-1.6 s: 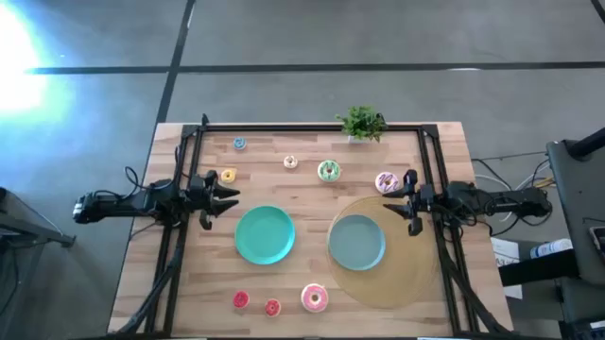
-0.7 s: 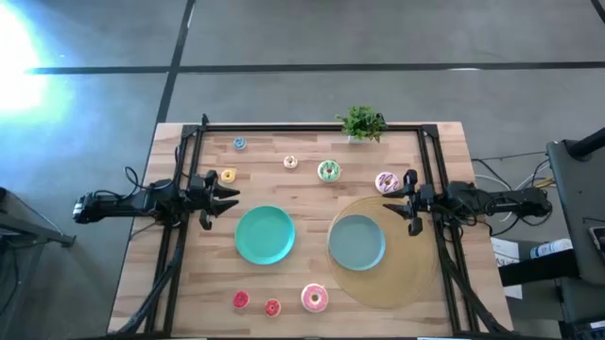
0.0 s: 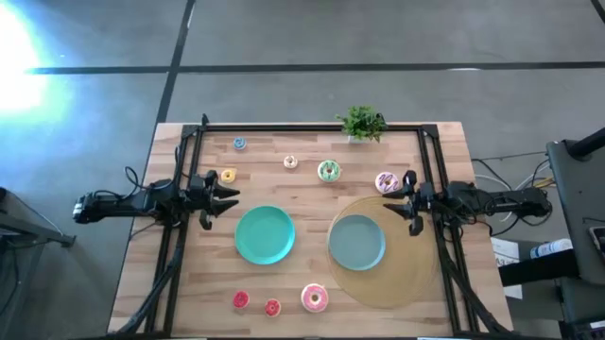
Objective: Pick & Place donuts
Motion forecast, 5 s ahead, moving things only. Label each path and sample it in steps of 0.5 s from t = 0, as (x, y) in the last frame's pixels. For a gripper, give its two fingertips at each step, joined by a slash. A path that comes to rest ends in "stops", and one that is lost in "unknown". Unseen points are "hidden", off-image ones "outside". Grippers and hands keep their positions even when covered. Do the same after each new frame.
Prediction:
large purple striped donut: (387, 182) (387, 182) (387, 182) (387, 182) (387, 182) (387, 182) (384, 185) (370, 196) (364, 209) (358, 221) (354, 229)
robot's right gripper: (383, 204)/(383, 197) (382, 188)/(381, 187) (389, 165)/(388, 167) (371, 179)/(375, 180) (389, 181)/(401, 182) (389, 183)/(402, 182) (388, 185)/(391, 185) (371, 209)/(371, 209) (363, 226)/(364, 225) (358, 226)/(365, 216) (342, 174)/(353, 171)

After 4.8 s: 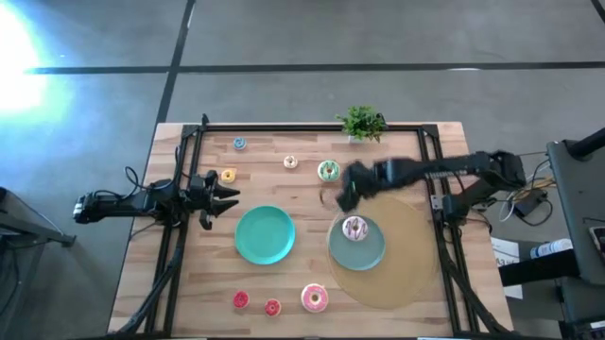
large green striped donut: (329, 171) (329, 171) (329, 171) (337, 182) (352, 199) (369, 248) stops
robot's left gripper: (239, 194)/(239, 201) (239, 194)/(239, 201) (239, 194)/(239, 201) (239, 194)/(239, 201) (239, 194)/(239, 201) (239, 194)/(239, 201) (239, 194)/(239, 201) (239, 194)/(239, 201) (237, 188)/(236, 192) (232, 175)/(228, 174) (237, 182)/(234, 182)
robot's right gripper: (346, 195)/(357, 187) (335, 175)/(347, 170) (329, 176)/(341, 170) (333, 171)/(334, 170) (358, 199)/(358, 198) (372, 247)/(374, 244) (368, 245)/(373, 236) (352, 240)/(354, 228) (348, 234)/(352, 223) (346, 236)/(351, 227) (333, 263)/(333, 252)

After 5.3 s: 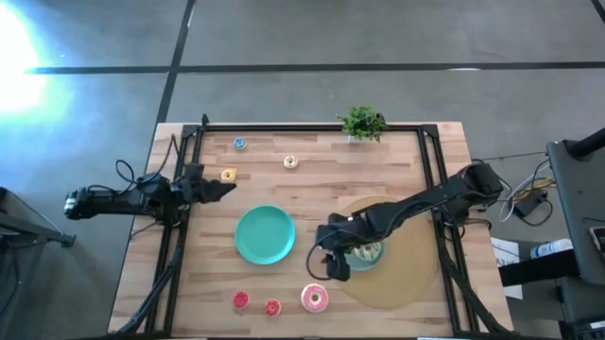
large pink sprinkled donut: (315, 297) (315, 297) (315, 297) (315, 297) (315, 297) (315, 297) (315, 297) (318, 293) (333, 272) (348, 250) (349, 246)
robot's left gripper: (238, 186)/(235, 187) (269, 233)/(269, 238) (296, 264)/(298, 271) (308, 286)/(309, 294) (313, 287)/(314, 295) (314, 284)/(316, 295) (314, 281)/(317, 296) (314, 284)/(316, 294) (324, 262)/(324, 262) (353, 230)/(354, 231) (348, 235)/(351, 242)
robot's right gripper: (323, 262)/(323, 250) (356, 245)/(359, 233) (381, 241)/(383, 229) (385, 235)/(385, 223) (383, 232)/(383, 219) (382, 229)/(383, 216) (382, 229)/(383, 216) (382, 229)/(383, 217) (387, 226)/(387, 213) (391, 223)/(392, 211) (391, 221)/(391, 209)

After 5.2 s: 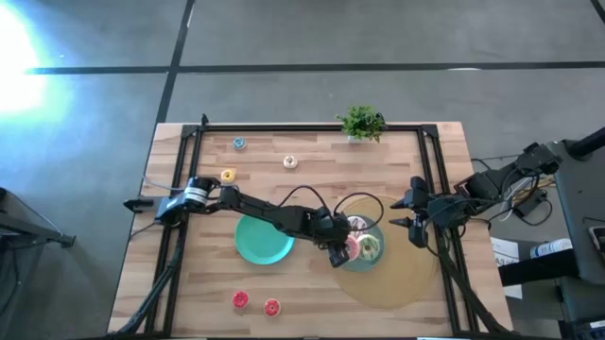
robot's left gripper: (344, 236)/(347, 243) (344, 236)/(347, 244) (345, 235)/(349, 243) (346, 235)/(349, 243) (342, 235)/(346, 243) (322, 209)/(328, 218) (258, 150)/(267, 156) (237, 143)/(245, 147) (234, 136)/(242, 138) (233, 140)/(241, 142) (238, 142)/(238, 142)
robot's right gripper: (390, 221)/(391, 209) (380, 240)/(380, 228) (359, 252)/(358, 241) (351, 258)/(352, 247) (354, 253)/(354, 242) (360, 245)/(361, 234) (359, 234)/(361, 223) (354, 213)/(360, 206) (353, 202)/(360, 196) stops

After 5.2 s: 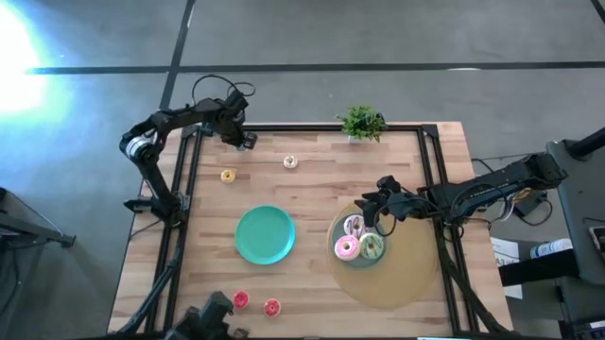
small blue donut: (239, 144) hidden hidden hidden hidden (255, 247) stops
robot's left gripper: (241, 145)/(241, 145) (252, 207)/(252, 207) (253, 244)/(254, 245) (259, 222)/(266, 226) (275, 164)/(283, 166) (289, 157)/(296, 159) (285, 150)/(292, 153) (283, 157)/(290, 159) (291, 159)/(292, 159) (285, 165)/(285, 165) (257, 221)/(257, 221)
robot's right gripper: (355, 201)/(362, 196) (354, 210)/(360, 203) stops

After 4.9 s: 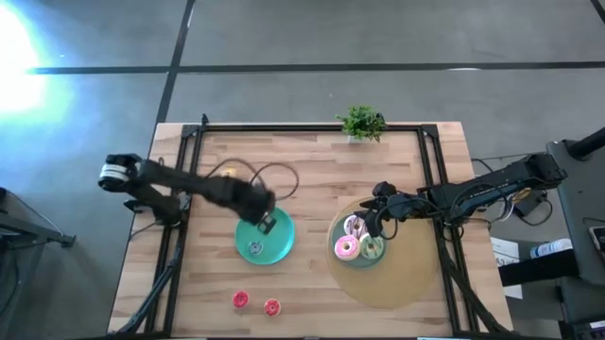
robot's left gripper: (261, 215)/(261, 215) (251, 224)/(254, 226) (232, 190)/(237, 192) (230, 171)/(236, 172) (230, 175)/(235, 177) (237, 174)/(237, 174) (262, 205)/(262, 205) (271, 217)/(273, 219) (271, 217)/(277, 221) (265, 231)/(267, 239) (265, 231)/(266, 239)
robot's right gripper: (355, 213)/(360, 206) (355, 213)/(360, 206) (355, 214)/(360, 206) (355, 212)/(360, 206) (355, 210)/(360, 204) (355, 210)/(360, 204) (355, 211)/(360, 204) (355, 215)/(360, 208) (355, 217)/(360, 210) (354, 227)/(358, 222) (323, 221)/(324, 220)

